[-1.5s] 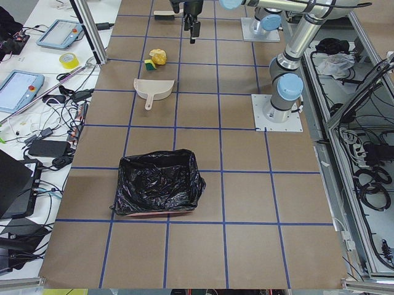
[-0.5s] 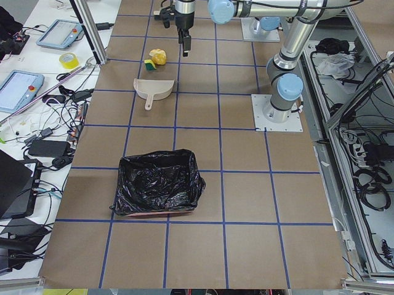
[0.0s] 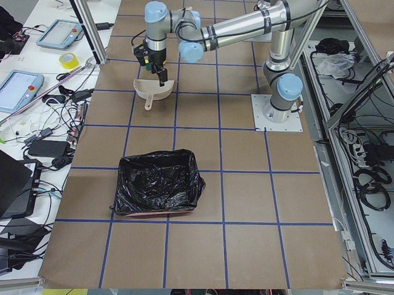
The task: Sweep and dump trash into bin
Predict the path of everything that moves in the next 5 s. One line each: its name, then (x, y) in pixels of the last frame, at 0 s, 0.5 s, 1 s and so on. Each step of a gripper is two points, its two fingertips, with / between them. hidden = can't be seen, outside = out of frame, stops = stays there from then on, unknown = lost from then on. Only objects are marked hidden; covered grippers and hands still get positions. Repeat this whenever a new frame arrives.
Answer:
beige brush with black bristles: (170, 14) (170, 14) (170, 14) (170, 14) (170, 14) (169, 14) (167, 14) (165, 15) (162, 21) (159, 31) (158, 39)
robot's left gripper: (162, 86)/(155, 74) (145, 101)/(134, 90) (141, 104)/(128, 96) (146, 103)/(134, 95) (146, 99)/(129, 96) (148, 100)/(132, 102) (153, 100)/(137, 103) (155, 102)/(139, 105) (156, 103)/(141, 106) (153, 103)/(144, 105) (151, 103)/(145, 103)
robot's right gripper: outside outside (183, 7)/outside (184, 14)/(182, 7) (184, 15)/(183, 9) (185, 15)/(184, 11) (185, 13)/(185, 11) (181, 13)/(180, 11) (178, 22)/(178, 20) (175, 33)/(175, 31) (174, 41)/(174, 39)

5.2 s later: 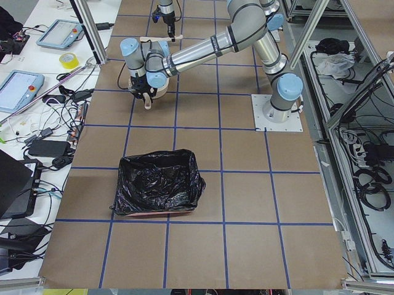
beige dustpan: (148, 90) (150, 89) (152, 89) (153, 89) (153, 89) (153, 89) (153, 89) (153, 89) (155, 89) (157, 89) (161, 94)
beige brush with black bristles: (158, 41) hidden hidden hidden hidden hidden (164, 73) hidden hidden hidden (160, 9)
pale yellow croissant: hidden hidden hidden hidden hidden hidden (161, 81) (162, 82) (163, 83) (164, 83) (167, 87)
robot's right gripper: (174, 43)/(174, 40) (175, 46)/(176, 44) (175, 52)/(176, 50) (171, 61)/(172, 59) (169, 69)/(171, 67) (172, 76)/(174, 74) (174, 80)/(175, 78) (178, 68)/(180, 66) (177, 50)/(179, 48) (175, 27)/(176, 24) (175, 9)/(175, 7)

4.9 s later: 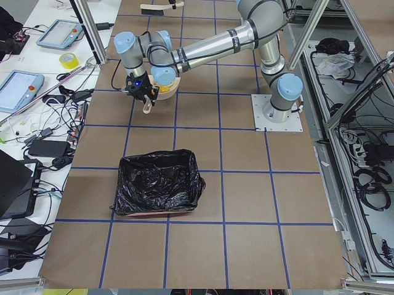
beige dustpan: (159, 90) (175, 126) (190, 160) (177, 180) (165, 199) (154, 203) (147, 203) (143, 210) (150, 178) (158, 140) (156, 108)
beige brush with black bristles: (159, 9) (161, 10) (163, 11) (165, 12) (167, 12) stops
yellow and green sponge: hidden hidden (178, 151) (165, 169) (152, 188) (138, 185) (137, 179) (147, 184) stops
orange-yellow oval bun: (162, 88) (178, 127) (191, 163) (178, 181) (166, 200) (154, 189) (148, 173) (150, 171) stops
pale yellow croissant: (165, 83) (183, 117) (198, 151) (186, 170) (174, 189) (165, 187) (163, 180) stops
robot's left gripper: (153, 105)/(147, 106) (157, 134)/(150, 134) (180, 191)/(171, 189) (181, 232)/(172, 228) (152, 236)/(143, 233) (131, 225)/(121, 224) (124, 217)/(115, 215) (119, 220)/(110, 217) (121, 205)/(112, 202) (130, 154)/(123, 151) (131, 104)/(126, 102)
robot's right gripper: (175, 11)/(175, 9) (175, 8)/(176, 7) (178, 13)/(178, 11) (181, 14)/(181, 12) (182, 15)/(182, 13) (182, 14)/(182, 12) (181, 14)/(182, 10) (180, 10)/(181, 3) outside outside outside

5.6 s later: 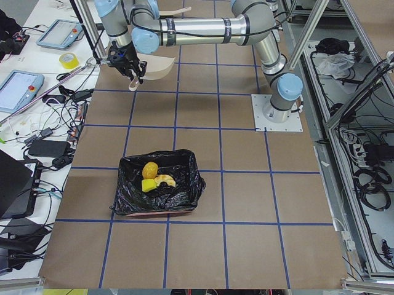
beige dustpan: (151, 68) (147, 78) (147, 87) (150, 89) (153, 91) stops
robot's left gripper: (141, 84)/(135, 83) (140, 93)/(133, 93) (148, 102)/(142, 103) (150, 104)/(144, 105) (151, 103)/(146, 104) (152, 103)/(139, 102) (154, 82)/(136, 82) (163, 56)/(144, 57) (167, 53)/(148, 52) (162, 58)/(147, 53) (153, 56)/(144, 45)

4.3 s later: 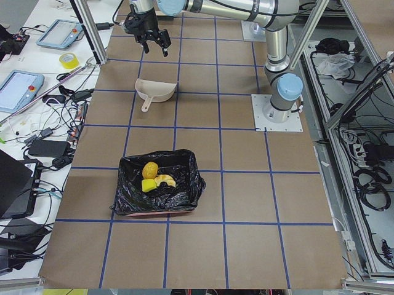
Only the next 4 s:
robot's left gripper: (166, 56)/(148, 53) (155, 58)/(143, 49) (159, 52)/(150, 41) (175, 55)/(168, 45) (179, 55)/(174, 43) (181, 55)/(177, 43) (190, 54)/(186, 43) (192, 53)/(191, 41) (190, 55)/(190, 43)

